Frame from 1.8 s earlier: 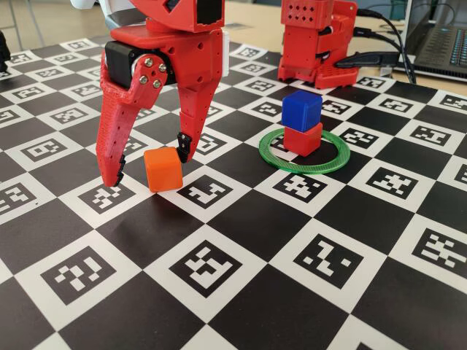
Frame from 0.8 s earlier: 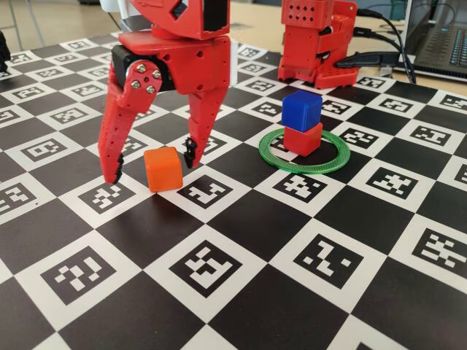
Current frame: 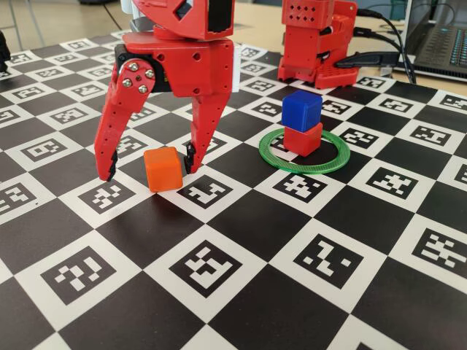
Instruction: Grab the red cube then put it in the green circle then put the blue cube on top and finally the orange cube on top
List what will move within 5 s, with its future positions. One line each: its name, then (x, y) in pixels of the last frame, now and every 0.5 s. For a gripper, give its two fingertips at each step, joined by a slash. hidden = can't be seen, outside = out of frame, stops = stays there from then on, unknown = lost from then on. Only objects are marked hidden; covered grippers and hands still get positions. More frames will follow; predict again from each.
orange cube: (163, 169) (164, 168) (167, 157) (185, 98) (237, 24) (286, 6) (313, 27) (311, 53) (304, 67) (304, 71) (305, 73)
red robot gripper: (108, 180)/(190, 172) (128, 178)/(188, 171) (146, 167)/(188, 160) (164, 109)/(206, 101) (219, 33)/(252, 29) (274, 12)/(297, 7) (302, 37)/(324, 27) (299, 64)/(322, 52) (292, 79)/(314, 66) (292, 83)/(315, 71) (293, 86)/(316, 73)

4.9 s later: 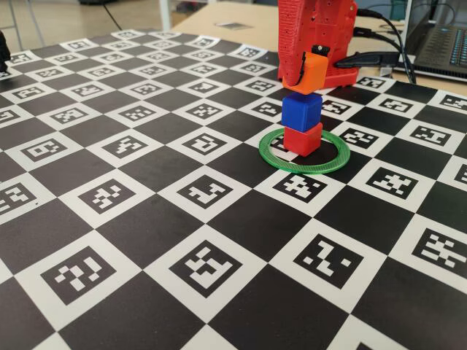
orange cube: (305, 73) (305, 76) (306, 79) (307, 81) stops
red robot gripper: (293, 85)/(316, 73) (294, 88)/(316, 76) (294, 91)/(317, 78) (296, 94)/(319, 81) (288, 98)/(322, 81) (285, 98)/(323, 81) (277, 72)/(300, 58) (268, 39)/(272, 28) (247, 20)/(239, 15) (225, 64)/(222, 62) (224, 94)/(220, 93)

